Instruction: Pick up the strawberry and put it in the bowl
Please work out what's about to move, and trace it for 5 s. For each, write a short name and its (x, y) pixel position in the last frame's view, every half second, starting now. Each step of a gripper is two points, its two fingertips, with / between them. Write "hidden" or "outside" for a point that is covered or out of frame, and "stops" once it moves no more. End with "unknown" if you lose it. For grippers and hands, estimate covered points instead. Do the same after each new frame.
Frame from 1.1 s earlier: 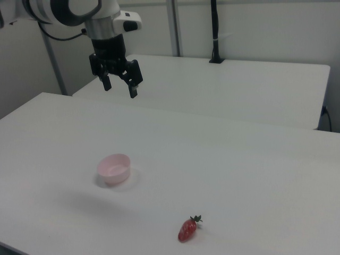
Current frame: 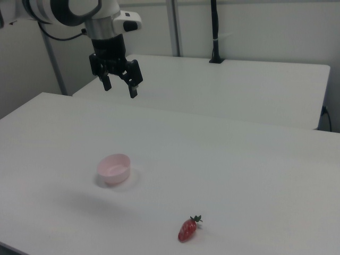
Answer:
red strawberry: (189, 229) (189, 229) (189, 229) (189, 229) (189, 229) (189, 229) (168, 209) (143, 183) (118, 158) (114, 158) (116, 165)
gripper: (134, 96)/(110, 90) (139, 97)/(114, 92) (154, 118)/(124, 118) (200, 188)/(172, 182) (198, 227)/(174, 213) (199, 235)/(177, 221) (196, 237)/(182, 229) (182, 215)/(172, 209) (128, 158)/(120, 154) (121, 166)/(115, 161) (122, 167)/(110, 158)

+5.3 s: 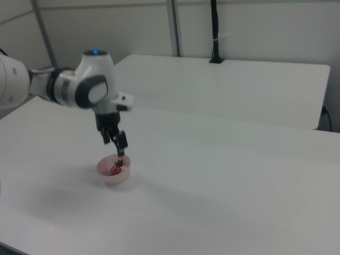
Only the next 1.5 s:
gripper: (122, 156)/(109, 145) (116, 109)/(101, 99) (124, 102)/(105, 94) (133, 100)/(110, 95)

